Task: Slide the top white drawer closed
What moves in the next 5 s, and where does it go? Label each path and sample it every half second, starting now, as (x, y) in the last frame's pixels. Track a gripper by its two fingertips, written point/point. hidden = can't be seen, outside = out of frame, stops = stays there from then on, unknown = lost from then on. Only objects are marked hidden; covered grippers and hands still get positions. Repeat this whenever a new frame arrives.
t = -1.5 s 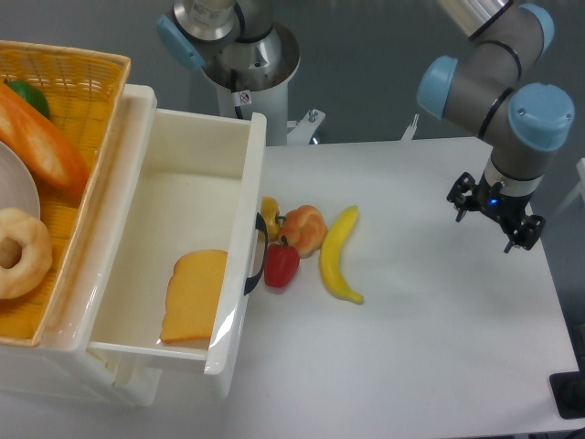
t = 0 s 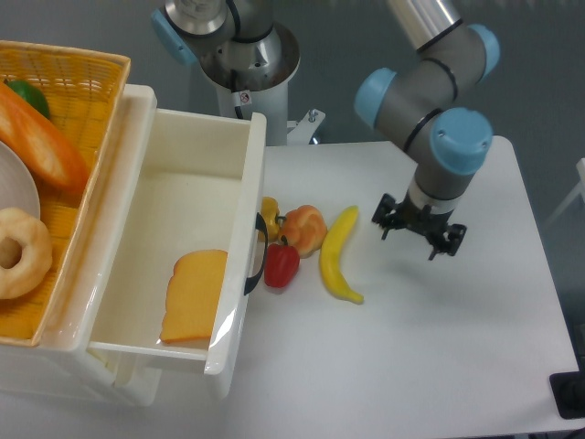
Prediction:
top white drawer with black handle: (180, 244) (180, 244) (180, 244) (180, 244) (180, 244) (164, 243) (139, 242) (118, 240) (100, 239) (82, 239) (80, 239)
slice of toast bread: (197, 296) (197, 296) (197, 296) (197, 296) (197, 296) (179, 295) (154, 292) (140, 291) hidden hidden hidden
gripper: (434, 253)/(390, 234) (348, 268)/(345, 268) (304, 255)/(304, 255) (280, 252)/(280, 252) (271, 253)/(271, 253) (254, 249)/(254, 249) (229, 251)/(229, 251) (199, 250)/(199, 250) (173, 250)/(173, 250) (164, 254)/(164, 254) (257, 261)/(208, 245)

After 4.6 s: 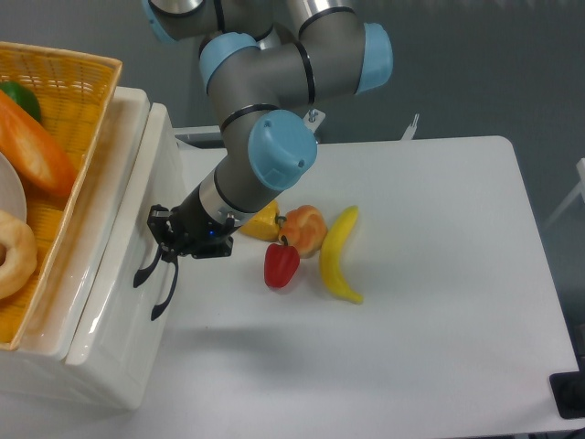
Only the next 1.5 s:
gripper: (164, 255)/(164, 255) (271, 261)/(219, 243) (408, 244)/(354, 237) (502, 245)/(452, 223)

